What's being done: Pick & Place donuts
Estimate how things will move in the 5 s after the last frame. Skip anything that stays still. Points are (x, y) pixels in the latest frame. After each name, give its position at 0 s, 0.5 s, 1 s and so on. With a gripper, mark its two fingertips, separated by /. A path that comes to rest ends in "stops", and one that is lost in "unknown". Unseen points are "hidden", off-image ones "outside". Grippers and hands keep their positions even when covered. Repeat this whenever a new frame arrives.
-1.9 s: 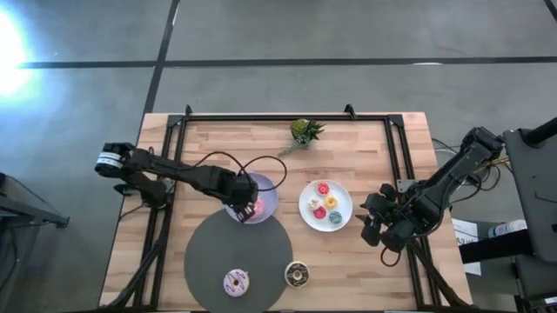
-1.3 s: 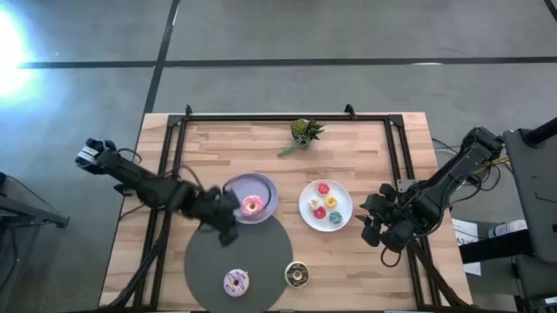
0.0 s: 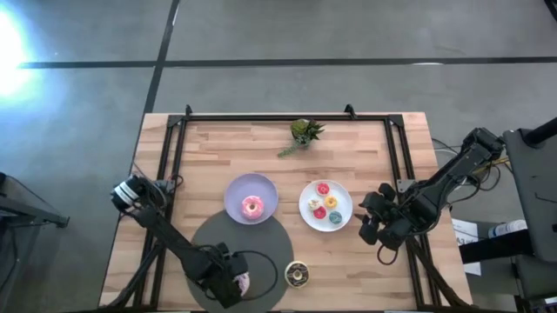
lavender frosted donut: (237, 283) (239, 246) (242, 210) (243, 189) (243, 188) (244, 186) (244, 187) stops
robot's left gripper: (234, 274)/(237, 285) (237, 271)/(237, 272) (247, 208)/(247, 208) (242, 180)/(242, 180) (238, 181)/(243, 185) (238, 183)/(243, 187) (238, 181)/(244, 184) (240, 184)/(243, 186) (247, 187)/(249, 188) (244, 186)/(246, 189) (236, 188)/(242, 194)
robot's right gripper: (355, 214)/(359, 206) (355, 215)/(358, 207) (354, 214)/(358, 206) (353, 213)/(357, 205) (352, 212)/(357, 204) (350, 217)/(354, 209) (334, 214)/(338, 207) (289, 198)/(290, 196) (259, 191)/(260, 190) (253, 195)/(254, 194) (256, 195)/(257, 194)

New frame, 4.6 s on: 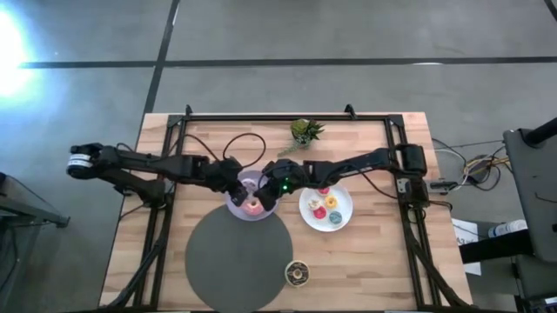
chocolate frosted donut: (297, 273) (297, 273) (297, 273) (297, 273) (297, 273) (297, 272) (289, 246) (271, 205) (260, 195) (261, 187) (260, 190)
robot's left gripper: (244, 184)/(246, 187) (237, 191)/(243, 196) (251, 207)/(254, 215) (254, 222)/(258, 229) (255, 222)/(259, 229) (254, 221)/(258, 229) (249, 230)/(252, 238) (239, 227)/(243, 235) (241, 209)/(246, 216) (245, 190)/(251, 197) (250, 183)/(255, 189)
robot's right gripper: (255, 195)/(256, 194) (256, 195)/(257, 194) (300, 224)/(300, 222) (312, 262)/(307, 250) (302, 268)/(299, 256) (296, 271)/(293, 259) (294, 250)/(294, 248) (267, 188)/(267, 187) (262, 194)/(263, 189) (263, 187)/(266, 178) (263, 189)/(266, 181)

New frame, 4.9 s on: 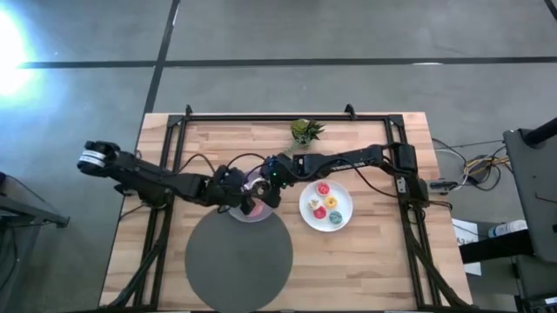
robot's left gripper: (250, 182)/(255, 189) (252, 186)/(256, 191) (251, 194)/(253, 200) (251, 181)/(252, 185) (246, 182)/(245, 188) (231, 184)/(230, 188) (229, 179)/(229, 182) (226, 179)/(226, 182) (215, 171)/(212, 174) stops
robot's right gripper: (263, 188)/(266, 180) (267, 187)/(270, 178) (302, 196)/(305, 185) (337, 194)/(339, 186) (346, 198)/(345, 190) (357, 194)/(354, 187) (355, 195)/(352, 190) (356, 195)/(352, 191) (356, 190)/(352, 187) (353, 184)/(351, 180) (352, 185)/(350, 181)

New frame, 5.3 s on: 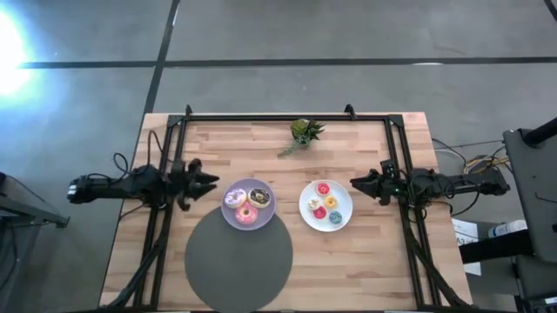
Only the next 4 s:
robot's right gripper: (352, 185)/(350, 181) (352, 185)/(350, 181) (352, 185)/(350, 181) (354, 191)/(351, 184) (359, 207)/(355, 196) stops

